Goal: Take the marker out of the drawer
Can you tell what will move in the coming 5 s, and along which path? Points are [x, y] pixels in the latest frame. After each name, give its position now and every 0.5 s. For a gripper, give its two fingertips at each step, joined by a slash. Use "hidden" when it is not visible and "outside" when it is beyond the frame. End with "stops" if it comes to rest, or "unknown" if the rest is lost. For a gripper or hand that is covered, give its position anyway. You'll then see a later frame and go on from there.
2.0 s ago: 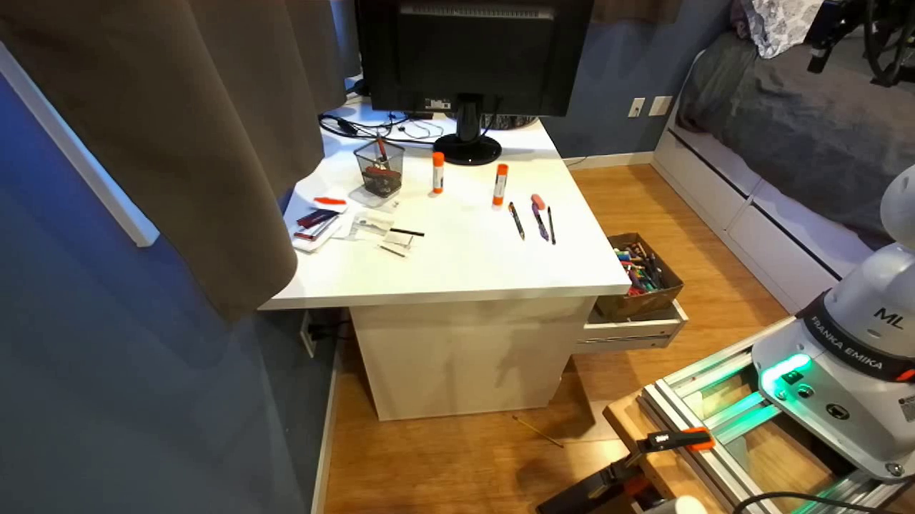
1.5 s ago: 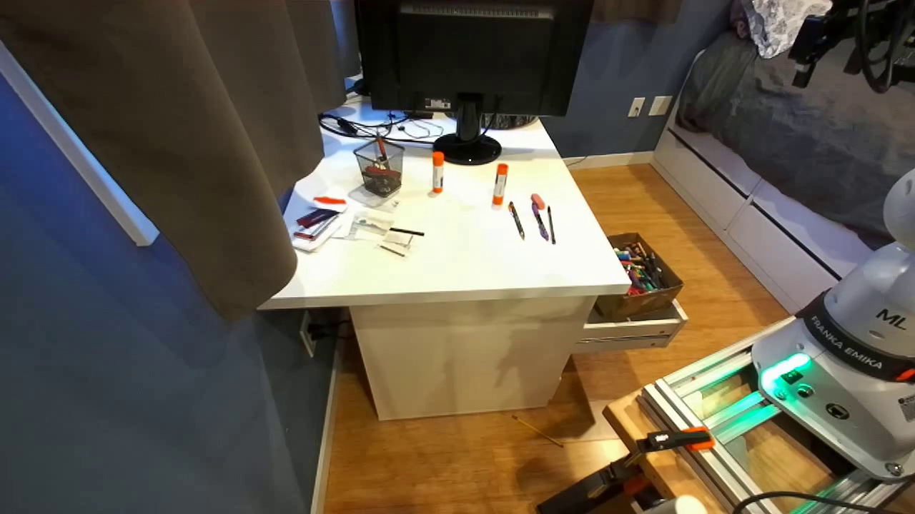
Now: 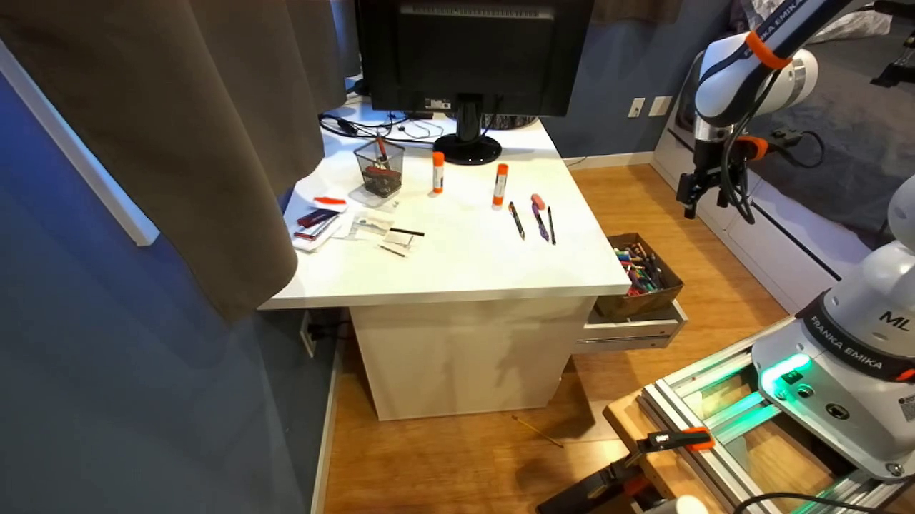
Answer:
gripper: [721, 205]/[691, 216] [719, 205]/[689, 216] [707, 221]/[679, 232] [680, 239]/[653, 248] [658, 252]/[631, 261] [645, 261]/[620, 269] [629, 268]/[617, 272] [626, 272]/[615, 276] [624, 274]/[615, 277] stops

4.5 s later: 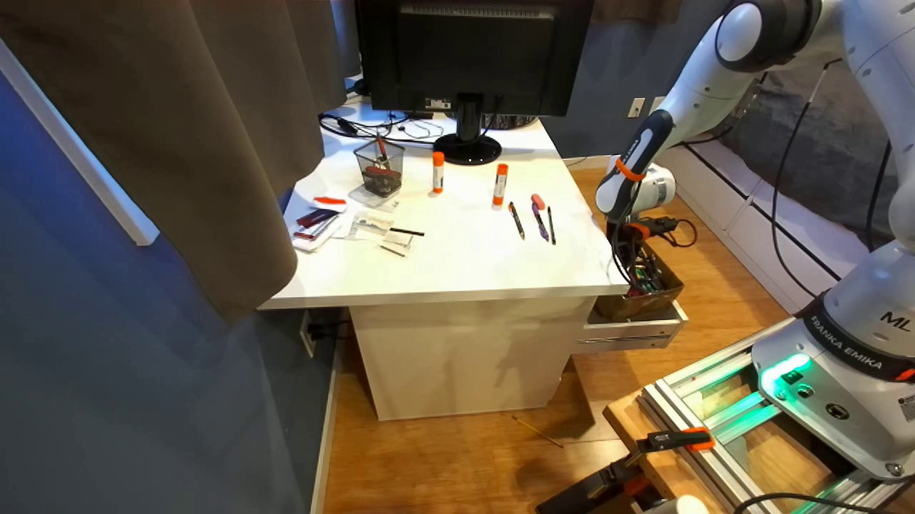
red marker: [628, 261] [626, 264] [626, 261] [624, 256] [627, 250] [640, 237] [647, 219] [645, 199] [643, 186] [619, 174] [586, 164]
short dark blue pen: hidden hidden hidden hidden [625, 248] [634, 240] [640, 221] [637, 199] [635, 186] [610, 174] [578, 164]
gripper: [623, 275]/[615, 278] [622, 278]/[615, 281] [621, 276]/[614, 278] [624, 262]/[618, 265] [634, 257]/[628, 260] [652, 246]/[644, 248] [668, 217]/[661, 219] [656, 190]/[650, 191] [657, 194]/[651, 194] [640, 185]/[634, 186] [592, 169]/[587, 170]

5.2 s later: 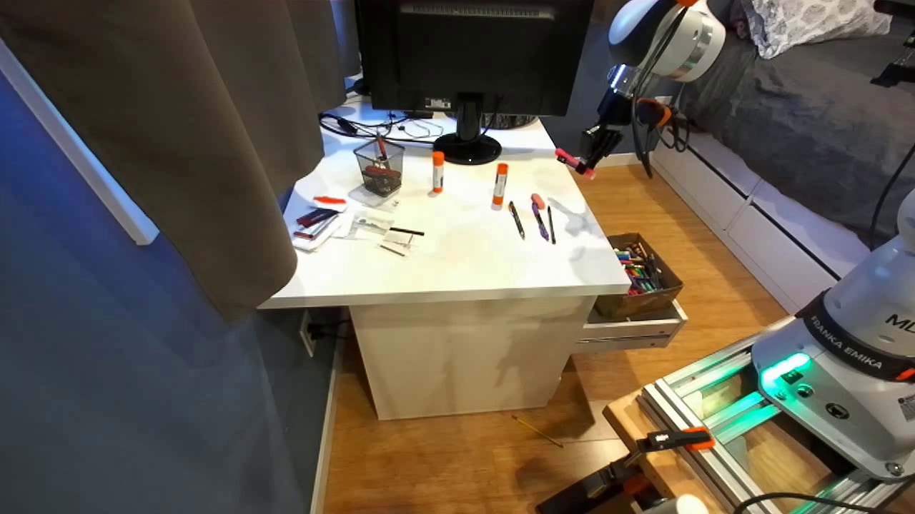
red marker: [575, 163] [567, 174] [559, 185] [558, 192] [562, 195] [572, 192] [579, 191] hidden hidden hidden hidden
short dark blue pen: [568, 163] [560, 175] [553, 185] [552, 193] [552, 197] [553, 198] [553, 198] [553, 198] [552, 198] [551, 197] [563, 194]
gripper: [587, 172]/[581, 173] [576, 182]/[569, 183] [568, 193]/[561, 194] [569, 199]/[562, 200] [573, 194]/[555, 198] [560, 179]/[544, 182] [559, 184]/[545, 187] [559, 189]/[547, 192] [559, 192]/[548, 194] [558, 198]/[550, 199] [557, 198]/[555, 198]

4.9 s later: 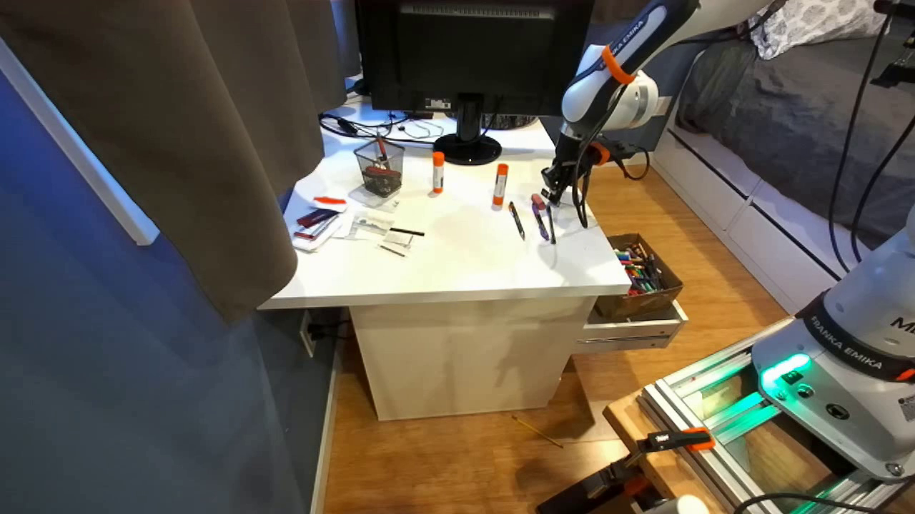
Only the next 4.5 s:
short dark blue pen: [550, 197] [596, 185] [625, 183] [628, 198] [632, 214] [629, 230] [621, 247] [622, 257] stops
gripper: [555, 200]/[554, 200] [587, 183]/[585, 183] [651, 191]/[649, 192] [651, 231]/[648, 232] [646, 235]/[644, 236] [636, 251]/[634, 252] [628, 263]/[626, 264] [622, 263]/[616, 264] [633, 243]/[613, 247] [665, 220]/[641, 225]

